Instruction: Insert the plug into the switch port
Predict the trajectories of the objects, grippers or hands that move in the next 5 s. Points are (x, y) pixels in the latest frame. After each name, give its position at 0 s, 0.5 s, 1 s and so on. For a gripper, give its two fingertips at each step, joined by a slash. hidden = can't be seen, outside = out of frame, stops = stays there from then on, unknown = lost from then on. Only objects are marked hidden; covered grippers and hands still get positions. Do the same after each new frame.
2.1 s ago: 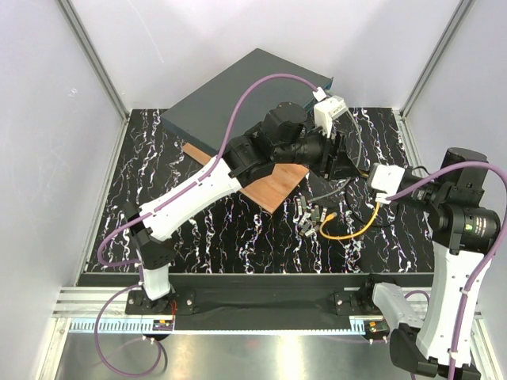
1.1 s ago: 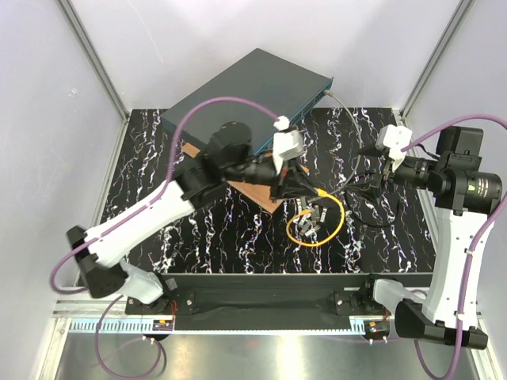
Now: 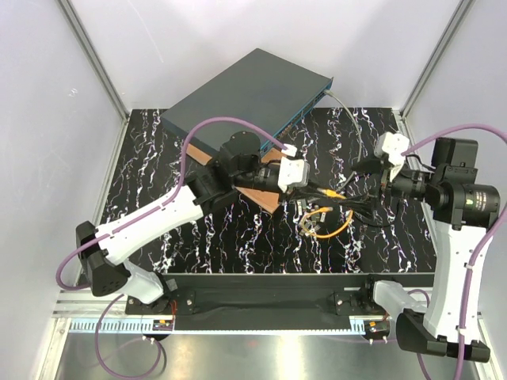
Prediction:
yellow network cable: (329, 216) (319, 199) (333, 205) (331, 205) (335, 204) (335, 203) (342, 178) (348, 153) (336, 149) stops
robot's left gripper: (327, 191)/(327, 193) (322, 175)/(322, 177) (327, 177)/(327, 179) (330, 177)/(330, 179) (333, 176)/(332, 178) (333, 173)/(332, 179) (294, 96)/(309, 119) (251, 107)/(268, 117) (249, 112)/(265, 121) (252, 116)/(267, 123) (253, 116)/(267, 123)
robot's right gripper: (339, 199)/(350, 168) (340, 186)/(357, 165) (341, 185)/(347, 165) (336, 182)/(340, 168) (334, 183)/(337, 172) (336, 178)/(336, 178) (349, 136)/(349, 136) (349, 112)/(349, 112) (332, 105)/(332, 105) stops

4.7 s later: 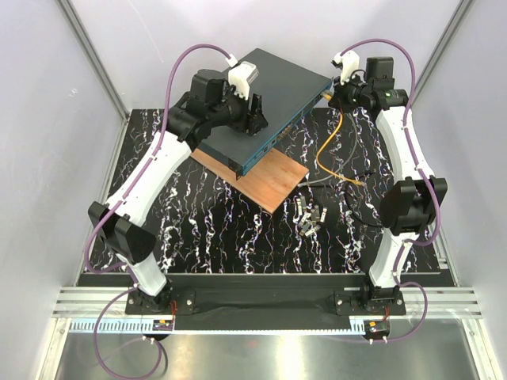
robot's left gripper: (253, 116)/(267, 123) (253, 116)/(267, 123) (253, 116)/(267, 123) (254, 115)/(268, 122) (254, 115)/(268, 122) (254, 115)/(268, 122) (253, 115)/(268, 122) (253, 115)/(267, 122) (248, 113)/(262, 119) (223, 102)/(239, 106) (223, 97)/(241, 103)

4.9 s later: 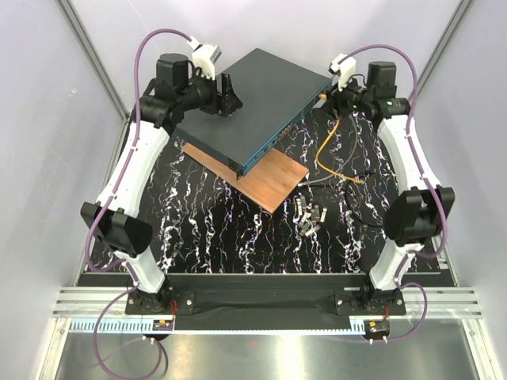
black network cable: (368, 203) (368, 203) (368, 203) (369, 203) (378, 199) (383, 174) (363, 200) (351, 225) (356, 215) (343, 218) (339, 221)
robot's left gripper: (225, 98)/(242, 104) (208, 100)/(229, 114) (195, 119)/(217, 138) (201, 114)/(223, 131) (212, 105)/(233, 123) (278, 119)/(291, 142) (349, 156)/(357, 178) (359, 163)/(369, 181) (369, 175)/(369, 176) (331, 196)/(331, 197) (299, 226)/(299, 227)
robot's right gripper: (323, 108)/(331, 100) (390, 138)/(408, 130) (398, 204)/(410, 206) (397, 209)/(405, 211) (415, 197)/(415, 197) (447, 134)/(447, 134) (390, 162)/(390, 162) (372, 179)/(372, 179) (374, 176)/(374, 176) (358, 194)/(380, 159) (336, 222)/(346, 189)

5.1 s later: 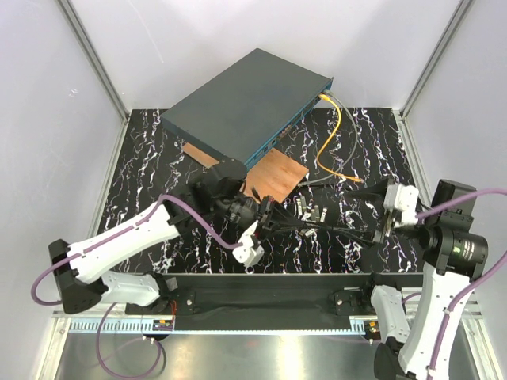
black network cable: (338, 221) (334, 222) (337, 222) (338, 221) (337, 219) (337, 217) (340, 218) (344, 184) (346, 151) (343, 150) (340, 155)
robot's left gripper: (301, 227)/(300, 227) (313, 226)/(313, 226) (313, 231)/(313, 232) (317, 230)/(316, 230) (319, 222)/(319, 222) (321, 218)/(321, 218) (326, 198)/(314, 212) (283, 125)/(289, 159) (253, 108)/(272, 128) (256, 115)/(271, 138) (289, 151)/(287, 179)
robot's right gripper: (335, 225)/(344, 194) (325, 235)/(324, 213) (325, 224)/(325, 209) (325, 223)/(325, 207) (323, 222)/(323, 208) (323, 219)/(322, 212) (324, 220)/(324, 220) (332, 171)/(332, 171) (334, 118)/(334, 118) (328, 125)/(328, 125) (319, 154)/(319, 154)

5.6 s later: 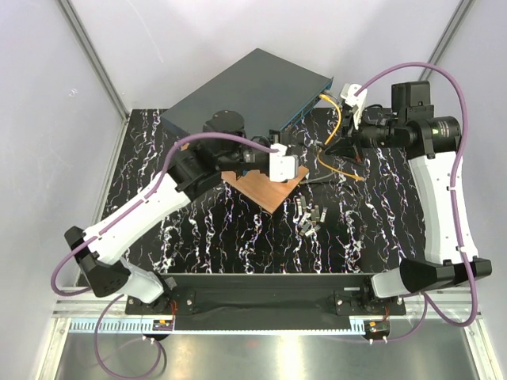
black network cable: (337, 161) (331, 174) (328, 171) (329, 174) (327, 173) (325, 173) (324, 172) (324, 171) (324, 170) (324, 171) (332, 163)
robot's left gripper: (304, 142)/(304, 162) (313, 153)/(309, 171) (313, 159)/(312, 162) (309, 168)/(309, 168) (305, 165)/(305, 165) (305, 165)/(305, 165) (305, 163)/(305, 163) (305, 163)/(305, 163) (308, 157)/(308, 158) (305, 162)/(305, 162) (303, 145)/(303, 169)
robot's right gripper: (327, 149)/(327, 149) (320, 159)/(320, 159) (316, 162)/(316, 162) (317, 169)/(319, 161) (316, 168)/(317, 159) (313, 165)/(314, 160) (313, 165)/(313, 159) (313, 163)/(313, 163) (313, 164)/(313, 161) (312, 167)/(313, 159) (321, 163)/(321, 163)

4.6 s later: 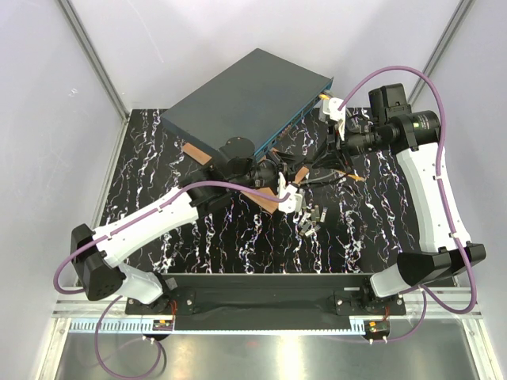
black network cable: (324, 172) (339, 157) (354, 138) (347, 132) (340, 130) (340, 130) (339, 131) (338, 131) (339, 127) stops
robot's left gripper: (306, 161)/(305, 162) (297, 127)/(301, 155) (257, 99)/(274, 120) (259, 107)/(277, 125) (260, 111)/(278, 128) (259, 110)/(277, 126) stops
robot's right gripper: (313, 165)/(313, 160) (334, 152)/(334, 152) (342, 116)/(342, 116) (334, 108)/(334, 108) (330, 105)/(330, 105) (330, 106)/(330, 106) (330, 111)/(330, 111) (330, 111)/(330, 111) stops

